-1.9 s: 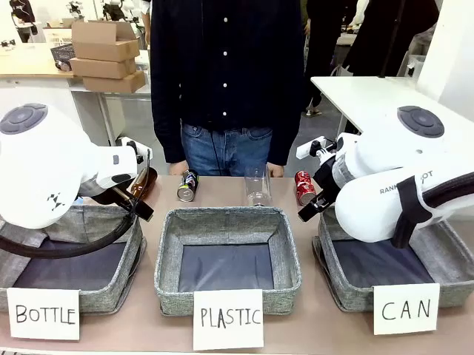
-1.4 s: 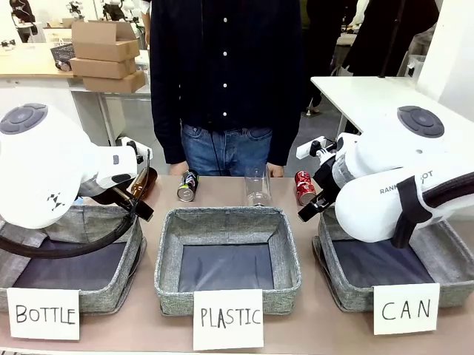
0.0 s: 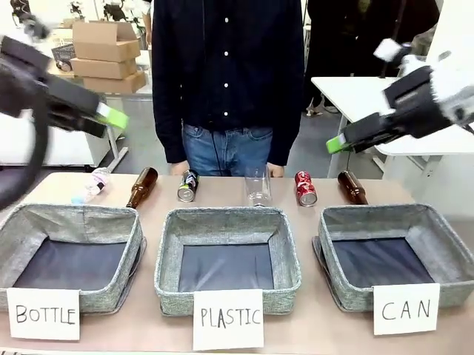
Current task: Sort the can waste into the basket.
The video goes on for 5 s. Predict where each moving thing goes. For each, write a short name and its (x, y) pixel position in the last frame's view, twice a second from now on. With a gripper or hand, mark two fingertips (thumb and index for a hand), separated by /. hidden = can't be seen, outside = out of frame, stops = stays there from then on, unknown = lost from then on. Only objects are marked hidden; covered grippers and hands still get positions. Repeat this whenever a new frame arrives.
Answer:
large clear plastic bottle: (258, 189) (258, 189) (258, 189) (260, 185) (235, 26) (231, 3) (218, 183) (217, 256) (223, 258) (228, 260) (228, 260)
hand on the right: (269, 176)/(274, 183) (266, 164)/(270, 171) (253, 158)/(263, 164) (241, 172)/(265, 180) (253, 18)/(223, 35) (220, 4)/(230, 6) (219, 162)/(239, 181) (229, 213)/(249, 233) (248, 192)/(259, 204) (261, 176)/(266, 181) (263, 178)/(270, 183)
robot's left gripper: (120, 123)/(104, 132) (24, 86)/(40, 129) (25, 86)/(39, 130) (21, 86)/(35, 130) (33, 88)/(42, 130) (101, 99)/(87, 129) (103, 97)/(89, 127) (129, 115)/(111, 139) (189, 159)/(165, 173) (202, 180)/(176, 187) (199, 188)/(179, 191)
robot's right gripper: (354, 147)/(332, 144) (398, 128)/(403, 90) (392, 139)/(392, 105) (396, 138)/(396, 104) stops

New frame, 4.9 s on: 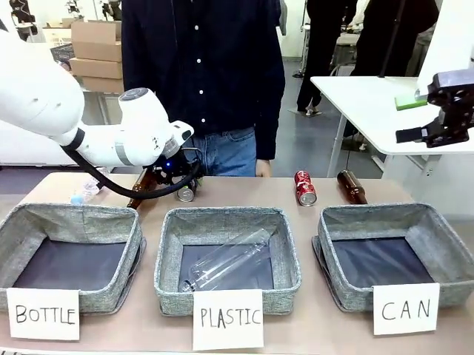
black Pepsi can: (188, 186) (188, 184) (188, 182) (178, 153) (176, 118) (202, 132) (229, 147) (255, 161) (305, 181) (390, 212) (379, 238)
brown glass bottle: (354, 190) (354, 190) (354, 190) (349, 177) (329, 144) (301, 109) (273, 74) (245, 39) (228, 18) stops
hand on the right: (257, 177)/(262, 183) (289, 184)/(302, 186) (321, 191)/(341, 190) (337, 181)/(362, 179) (323, 143)/(343, 145) (300, 104)/(308, 108) (278, 65)/(274, 71) (255, 26)/(240, 34) (240, 2)/(219, 14) (237, 0)/(219, 19) (237, 0)/(219, 18)
robot's left gripper: (202, 186)/(176, 189) (194, 192)/(188, 192) (195, 189)/(184, 191) (196, 165)/(185, 169) (180, 120)/(169, 128) (180, 120)/(169, 128) (169, 110)/(159, 120) (211, 125)/(200, 135) (334, 209)/(319, 206) (394, 222)/(381, 213) (412, 226)/(380, 205)
robot's right gripper: (396, 137)/(396, 103) (396, 137)/(396, 103) (396, 137)/(396, 104) (396, 137)/(396, 104) (396, 137)/(396, 104) (396, 138)/(396, 104) (396, 138)/(396, 104) (407, 136)/(406, 102) outside outside outside

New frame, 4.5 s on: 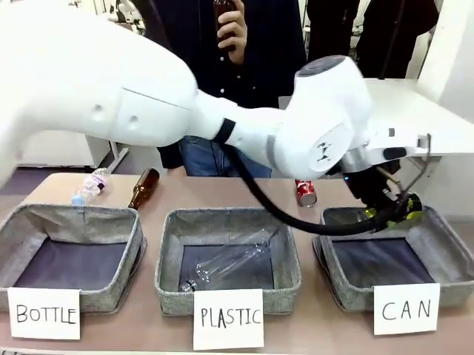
black Pepsi can: (390, 212) (379, 238) (368, 264) stops
brown glass bottle: (227, 16) (226, 16) (226, 15) (227, 14) (226, 16) (226, 17) (206, 13) (179, 25) (143, 111) (107, 197) (79, 266)
hand on the left: (184, 180)/(178, 186) (183, 180)/(177, 186) (183, 180)/(177, 186) (183, 180)/(177, 186) outside (208, 138)/(207, 152) (203, 73)/(197, 84) (197, 18)/(186, 26) (191, 72)/(182, 80) (186, 126)/(179, 134) (178, 171)/(173, 179)
hand on the right: (237, 0)/(219, 19) (237, 0)/(219, 18) (237, 0)/(218, 17) (239, 0)/(219, 16) (237, 0)/(220, 19) (236, 0)/(219, 20) (241, 77)/(236, 92) (247, 155)/(253, 165) (249, 162)/(256, 171) (252, 169)/(258, 176) (254, 175)/(259, 181)
robot's left gripper: (394, 222)/(381, 213) (412, 226)/(380, 205) (411, 222)/(380, 203) (380, 211)/(344, 198) (290, 160)/(256, 167) (174, 104)/(167, 140) (85, 97)/(102, 143) (106, 94)/(118, 139) stops
robot's right gripper: outside outside outside outside (426, 141)/(422, 112) (331, 149)/(323, 115) (334, 145)/(328, 105) (329, 149)/(322, 108) (329, 149)/(322, 108) (339, 154)/(311, 139) (348, 155)/(316, 150)

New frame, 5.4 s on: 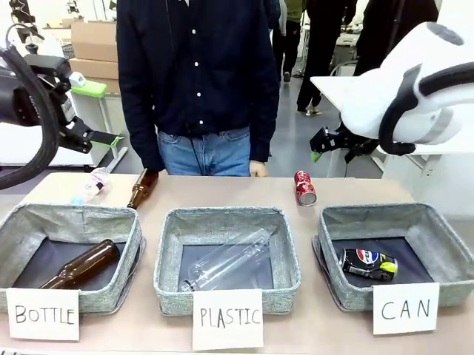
black Pepsi can: (369, 264) (369, 264) (369, 264) (369, 264) (369, 264) (369, 264) (369, 264) (369, 264) (369, 264) (373, 261) (381, 256)
red soda can: (305, 189) (305, 189) (305, 189) (305, 189) (305, 189) (313, 186) (332, 179) (351, 172) (398, 218) (387, 241) (363, 265)
brown glass bottle: (142, 189) (142, 189) (142, 189) (195, 78) (202, 10) (166, 61) (108, 161) (49, 262) (52, 264) stops
hand on the left: (165, 179)/(159, 186) (174, 172)/(167, 178) (156, 189)/(130, 189) (204, 76)/(192, 87) (208, 11)/(203, 14) (181, 53)/(161, 50) (128, 119)/(98, 125) (75, 185)/(36, 200) (185, 161)/(178, 169) (173, 178)/(166, 186) (156, 176)/(144, 182)
robot's right gripper: (345, 163)/(314, 159) (326, 181)/(298, 178) (314, 191)/(288, 189) (314, 196)/(291, 195) (308, 197)/(296, 196) (305, 196)/(300, 196) (313, 188)/(299, 187) (359, 186)/(343, 185) (406, 234)/(391, 235) (406, 233)/(385, 234) (407, 228)/(377, 227)

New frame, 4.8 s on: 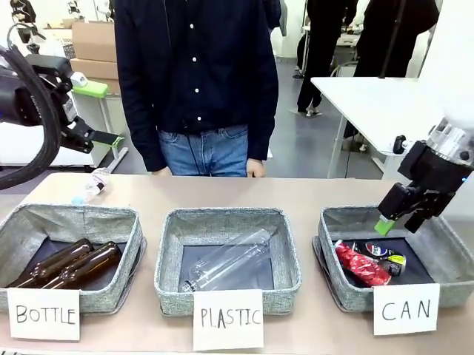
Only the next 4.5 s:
small water bottle with blue cap: (92, 186) (92, 186) (90, 186) (170, 126) (213, 0) (211, 35) (189, 256) (190, 265) stops
hand on the left: (172, 178)/(166, 186) (133, 174)/(112, 176) (107, 187)/(73, 187) (185, 123)/(159, 135) outside (224, 31)/(201, 28) (207, 245)/(173, 263) (200, 148)/(189, 163) (178, 177)/(171, 184) (170, 181)/(164, 188)
hand on the right: (249, 175)/(255, 180) (252, 176)/(258, 181) (255, 176)/(261, 182) (258, 177)/(264, 183) (261, 177)/(266, 183) (263, 177)/(268, 183) (267, 175)/(272, 180) (264, 177)/(269, 183) (256, 176)/(262, 182) (260, 175)/(266, 179)
robot's right gripper: (408, 231)/(380, 231) (393, 223)/(366, 217) (350, 165)/(354, 122) (339, 133)/(365, 83) (342, 137)/(365, 87) stops

